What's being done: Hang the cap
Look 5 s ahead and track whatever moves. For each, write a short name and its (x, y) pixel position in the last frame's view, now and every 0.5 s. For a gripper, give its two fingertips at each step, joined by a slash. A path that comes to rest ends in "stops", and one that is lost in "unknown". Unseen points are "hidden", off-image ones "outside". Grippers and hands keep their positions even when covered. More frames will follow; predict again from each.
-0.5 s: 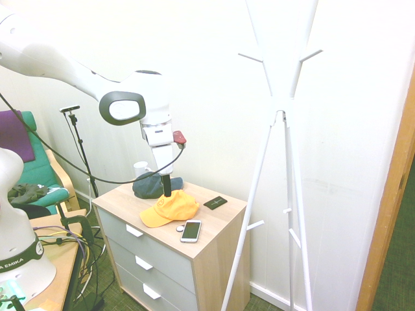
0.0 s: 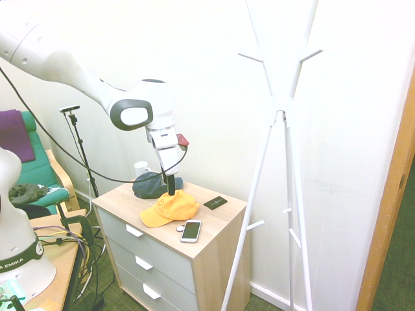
yellow baseball cap: (171, 209) (171, 209) (171, 209) (171, 209) (171, 209) (172, 211) (173, 211) (187, 206) (202, 187) (214, 145) (219, 113)
gripper: (172, 191)/(167, 181) (175, 192)/(167, 185) (180, 189)/(172, 183) (189, 191)/(181, 184) (185, 195)/(178, 190) (183, 194)/(180, 192) (182, 193)/(182, 193) (186, 183)/(186, 183) (196, 159)/(195, 160) (209, 118)/(208, 119) (206, 84)/(206, 85)

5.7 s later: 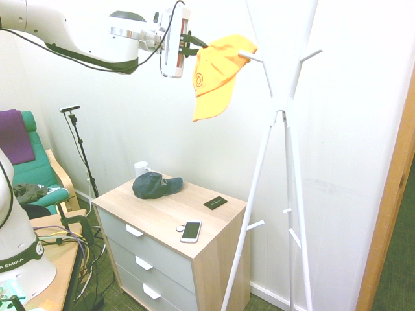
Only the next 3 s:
yellow baseball cap: (220, 73) (210, 62) (207, 73) (215, 85) (223, 98) (228, 102) (232, 101)
gripper: (203, 47)/(203, 48) (193, 37)/(193, 38) (192, 47)/(192, 48) (199, 73)/(199, 74) (202, 91)/(202, 92) (203, 92)/(202, 94) (204, 86)/(201, 99)

